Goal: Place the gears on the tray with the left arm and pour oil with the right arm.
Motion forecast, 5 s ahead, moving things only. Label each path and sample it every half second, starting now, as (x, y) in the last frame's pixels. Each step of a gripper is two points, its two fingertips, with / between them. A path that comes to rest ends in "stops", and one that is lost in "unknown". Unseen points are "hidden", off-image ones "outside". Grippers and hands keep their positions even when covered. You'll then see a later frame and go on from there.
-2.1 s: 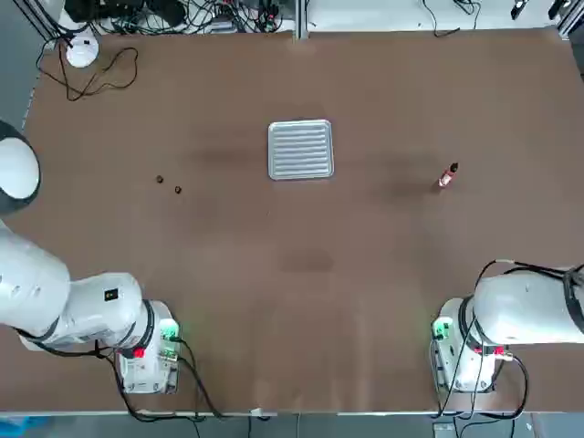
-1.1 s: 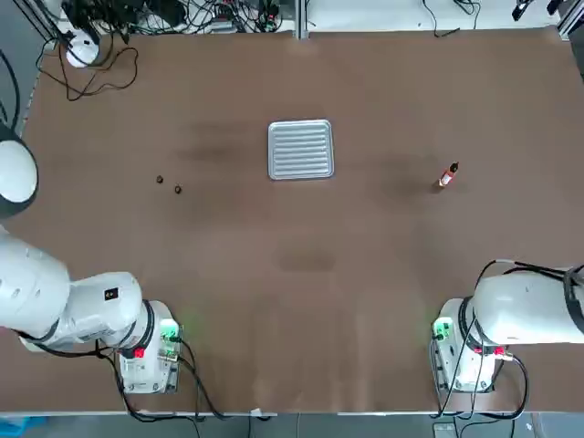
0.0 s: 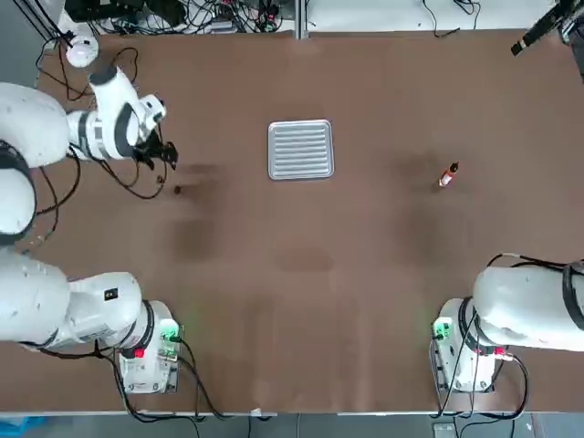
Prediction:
small black gear: (178, 190) (178, 190) (178, 190) (178, 190) (179, 191) (189, 160) (237, 134) (289, 141) (297, 153) stops
left gripper: (152, 170)/(174, 169) (171, 187)/(186, 186) (173, 190)/(185, 189) (175, 193)/(184, 193) (176, 193)/(183, 193) (185, 163)/(193, 162) (235, 137)/(242, 135) (286, 144)/(293, 142) (294, 155)/(301, 153) (276, 134)/(290, 126) (233, 144)/(248, 137)
right gripper: (527, 40)/(513, 52) (516, 64)/(508, 86) (502, 97)/(501, 121) (488, 129)/(491, 154) (473, 150)/(476, 177) (464, 158)/(468, 187) (454, 166)/(461, 197) (452, 166)/(456, 194) (446, 167)/(450, 191) (443, 166)/(445, 186) (443, 167)/(444, 185)

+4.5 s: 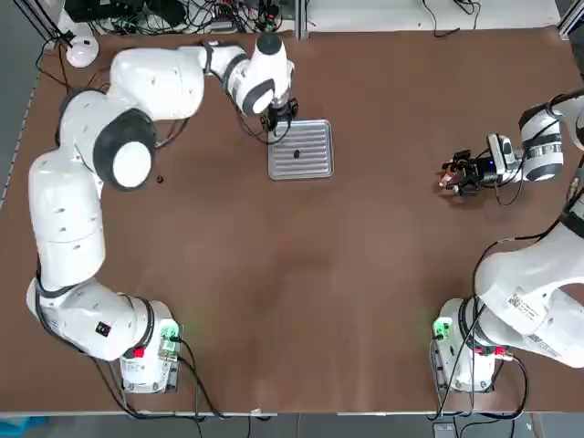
small black gear: (160, 179) (160, 179) (160, 179) (160, 179) (160, 179) (161, 179) (172, 155) (190, 127) (242, 109) (285, 121) (301, 134)
small red oil bottle: (447, 177) (447, 176) (446, 176) (446, 175) (445, 172) (443, 171) (431, 163) (419, 155) (408, 147) (397, 144) (391, 143)
left gripper: (276, 134)/(290, 126) (233, 144)/(248, 137) (191, 154)/(207, 149) (156, 165)/(171, 162) (151, 183)/(162, 182) (157, 183)/(165, 181) (168, 159)/(176, 157) (187, 131)/(194, 129) (239, 112)/(246, 110) (281, 124)/(289, 122) (297, 138)/(304, 134)
right gripper: (443, 166)/(445, 186) (443, 167)/(444, 185) (442, 169)/(443, 183) (440, 169)/(441, 181) (439, 168)/(440, 180) (437, 167)/(437, 179) (425, 159)/(426, 171) (413, 152)/(414, 164) (403, 144)/(404, 156) (394, 141)/(394, 152) (388, 140)/(388, 151)

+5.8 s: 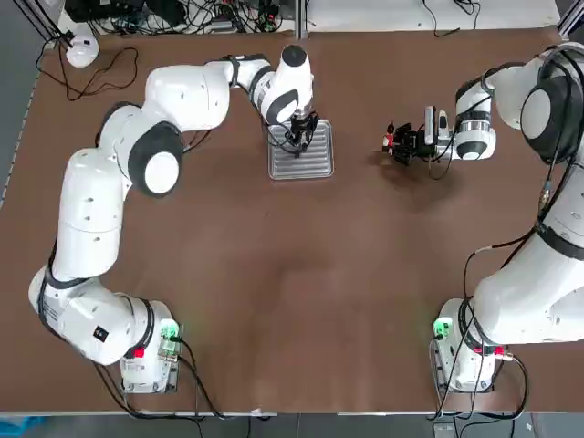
small red oil bottle: (387, 141) (382, 141) (368, 141) (339, 141) (321, 142) (303, 145) (298, 148) (294, 151) (289, 155) stops
left gripper: (301, 150)/(308, 145) (288, 118)/(301, 110) (220, 57)/(243, 51) (162, 36)/(179, 27) (105, 22)/(130, 20) outside outside outside outside outside outside
right gripper: (385, 139)/(383, 150) (381, 138)/(379, 149) (366, 138)/(364, 149) (338, 140)/(336, 150) (318, 143)/(316, 152) (299, 149)/(296, 157) (295, 153)/(292, 160) (291, 158)/(288, 164) (286, 164)/(283, 169) (282, 165)/(278, 169) (281, 165)/(278, 168)

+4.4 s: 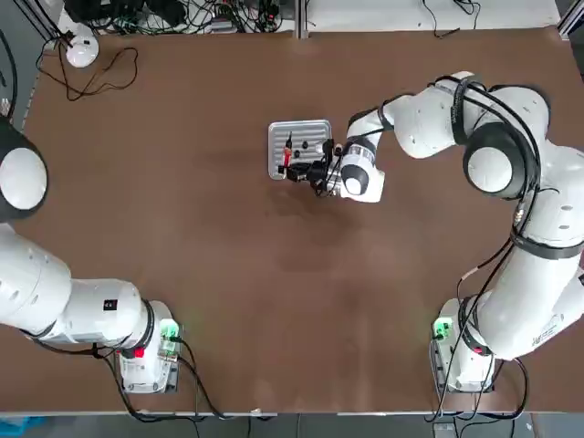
small red oil bottle: (287, 155) (287, 156) (283, 157) (281, 158) (283, 155) (285, 153) (287, 154) (288, 154) (291, 150) (297, 137) (301, 120)
right gripper: (282, 165)/(278, 170) (282, 165)/(278, 168) (278, 164)/(274, 168) (276, 162)/(271, 169) (278, 156)/(278, 165) (280, 150)/(284, 162) (282, 149)/(286, 162) (283, 150)/(287, 162) (286, 150)/(290, 161) (292, 143)/(291, 150) (298, 128)/(294, 132)

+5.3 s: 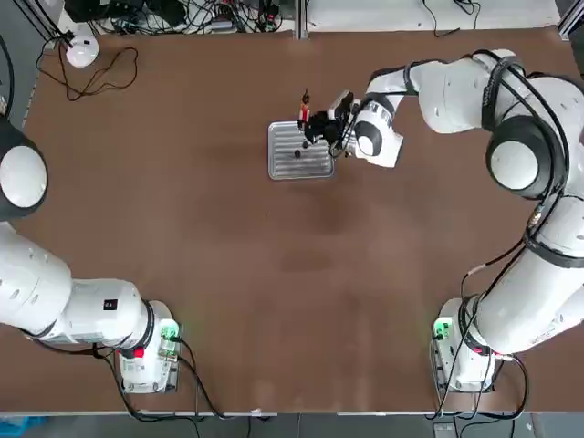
small red oil bottle: (304, 111) (320, 111) (335, 111) (355, 112) (375, 117) (392, 129) (411, 146) (429, 160) (440, 171) (449, 179) (449, 179)
right gripper: (303, 120)/(298, 124) (320, 118)/(314, 123) (336, 116)/(330, 122) (355, 116)/(349, 123) (375, 120)/(369, 128) (391, 130)/(387, 139) (409, 144)/(406, 154) (424, 157)/(423, 168) (434, 167)/(435, 179) (442, 176)/(444, 187) (443, 176)/(445, 189)

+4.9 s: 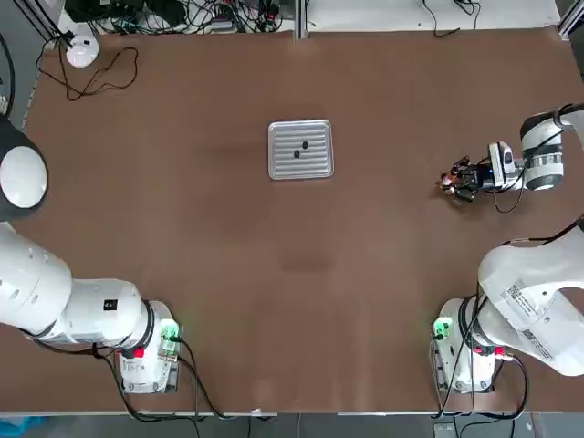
right gripper: (443, 176)/(444, 188) (443, 174)/(446, 191) (443, 168)/(449, 196) (443, 166)/(449, 196) (446, 161)/(451, 192) (452, 151)/(458, 184) (455, 139)/(460, 172) (454, 116)/(458, 146) (452, 93)/(452, 117) (451, 70)/(447, 88) (451, 52)/(448, 60)

